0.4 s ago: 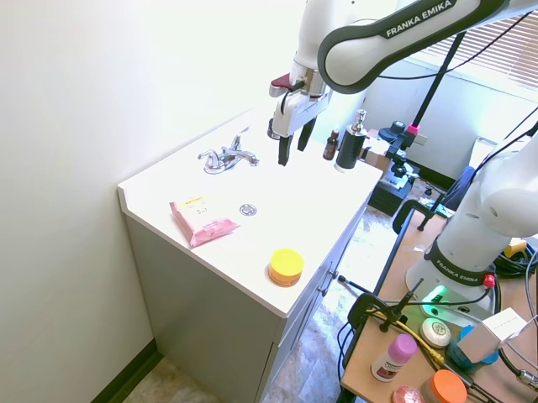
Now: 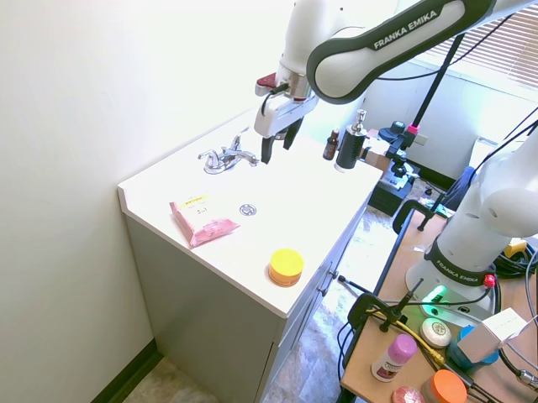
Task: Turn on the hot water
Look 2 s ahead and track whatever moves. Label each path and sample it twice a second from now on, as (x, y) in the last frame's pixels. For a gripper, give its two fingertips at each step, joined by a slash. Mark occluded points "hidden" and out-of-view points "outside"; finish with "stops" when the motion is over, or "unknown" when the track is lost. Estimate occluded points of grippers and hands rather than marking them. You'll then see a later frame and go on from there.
robot gripper: (265, 163)/(286, 149) (227, 146)/(252, 131) (205, 149)/(230, 133) (203, 153)/(228, 138) (213, 163)/(238, 148)

